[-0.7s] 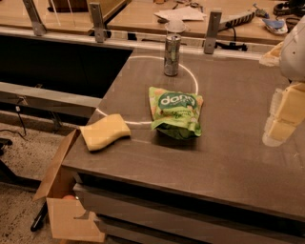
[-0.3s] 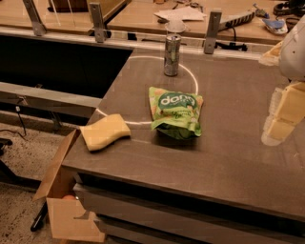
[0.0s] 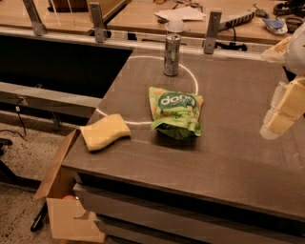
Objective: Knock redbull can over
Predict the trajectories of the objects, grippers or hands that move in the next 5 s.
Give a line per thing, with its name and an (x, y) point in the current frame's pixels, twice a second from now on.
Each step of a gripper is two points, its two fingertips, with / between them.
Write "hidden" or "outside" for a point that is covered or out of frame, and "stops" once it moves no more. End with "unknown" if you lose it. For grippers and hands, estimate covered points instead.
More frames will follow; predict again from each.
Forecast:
silver Red Bull can: (172, 55) (172, 55) (172, 55) (172, 55) (172, 55) (172, 55) (172, 55) (172, 55) (173, 55) (177, 47) (186, 28)
robot gripper with yellow fingers: (266, 136)/(263, 57) (249, 117)/(265, 53) (237, 103)/(264, 50) (227, 95)/(260, 48) (206, 92)/(242, 50) (184, 86)/(221, 51) (168, 81)/(205, 53) (163, 72)/(191, 50) (157, 63)/(177, 48) (164, 52)/(173, 44) (175, 37)/(182, 28)

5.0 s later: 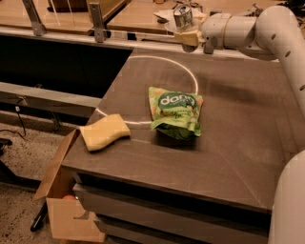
silver Red Bull can: (186, 28) (182, 30) (184, 35) (189, 41) (193, 43) (195, 44) (193, 46) (196, 50) (196, 62) (196, 67) (199, 75)
robot gripper with yellow fingers: (175, 37)/(182, 28) (172, 39)/(178, 29) (176, 45)/(181, 31) (184, 53)/(187, 34) (189, 57)/(190, 35) (193, 58)/(191, 35) (193, 60)/(188, 36) (199, 62)/(188, 42) (200, 72)/(187, 54) (202, 77)/(188, 60) (207, 84)/(189, 66)

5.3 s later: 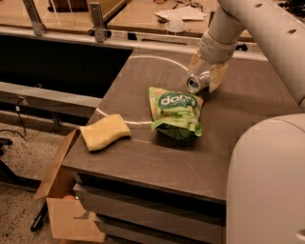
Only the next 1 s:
silver Red Bull can: (201, 81) (194, 71) (181, 59)
robot gripper with yellow fingers: (211, 91)/(189, 71) (226, 94)/(188, 54) (235, 88)/(204, 28)

